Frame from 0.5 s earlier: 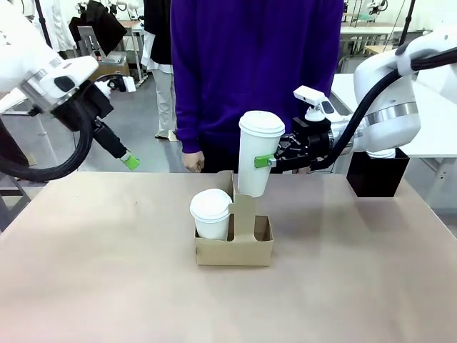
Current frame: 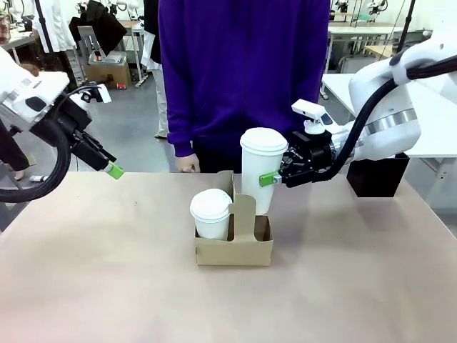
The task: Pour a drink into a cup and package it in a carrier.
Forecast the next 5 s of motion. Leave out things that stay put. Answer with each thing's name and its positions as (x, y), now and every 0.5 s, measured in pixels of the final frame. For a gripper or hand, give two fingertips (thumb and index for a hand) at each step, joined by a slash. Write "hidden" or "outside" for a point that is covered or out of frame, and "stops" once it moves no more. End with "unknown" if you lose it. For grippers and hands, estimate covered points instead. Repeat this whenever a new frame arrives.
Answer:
white lidded paper cup: (261, 171) (260, 186) (258, 200) (258, 214) (256, 219) (256, 222) stops
hand on the left: (198, 171)/(193, 175) (195, 172)/(191, 176) (192, 173)/(188, 176) (191, 173)/(187, 177) (191, 173)/(187, 177) (192, 173)/(187, 176) (193, 172)/(188, 176) (193, 172)/(189, 176) (193, 171)/(189, 176) (191, 172)/(187, 176) (187, 173)/(182, 178)
hand on the right: (288, 170)/(292, 174) (285, 171)/(290, 175) (283, 171)/(287, 175) (281, 171)/(286, 175) (281, 171)/(286, 175) (282, 171)/(286, 175) (283, 171)/(287, 174) (284, 171)/(288, 174) (284, 171)/(288, 174) (281, 170)/(285, 173) (274, 168)/(277, 172)
robot's left gripper: (120, 175)/(115, 161) (115, 182)/(111, 166) (115, 186)/(112, 171) stops
robot's right gripper: (244, 166)/(259, 180) (237, 183)/(253, 198) (238, 192)/(254, 209) (240, 207)/(257, 224) (239, 213)/(255, 229) (240, 218)/(256, 235) (246, 213)/(264, 232) (280, 208)/(297, 227) (332, 203)/(343, 218) (352, 197)/(352, 206) (352, 197)/(351, 206)

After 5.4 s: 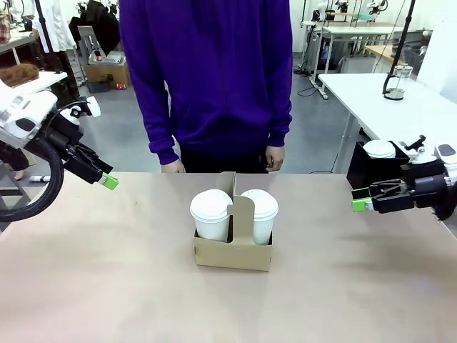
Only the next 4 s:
white lidded paper cup: (256, 225) (256, 225) (256, 225) (308, 145) (363, 77) (401, 76) (408, 90) stops
white lidded paper cup: (213, 224) (213, 224) (214, 223) (301, 146) (388, 79) (428, 78) (426, 87) hidden hidden
brown cardboard cup carrier: (233, 231) (233, 231) (233, 230) (303, 153) (374, 86) (414, 81) (418, 91) stops
hand on the left: (183, 174)/(179, 179) (208, 147)/(203, 153) (239, 189)/(230, 200) (312, 108)/(312, 113) (385, 42)/(392, 42) (427, 48)/(432, 47) (431, 65)/(437, 66) (436, 62)/(448, 58) (311, 146)/(320, 147)
hand on the right: (268, 166)/(270, 171) (274, 159)/(275, 164) (283, 154)/(281, 159) outside outside outside outside outside outside

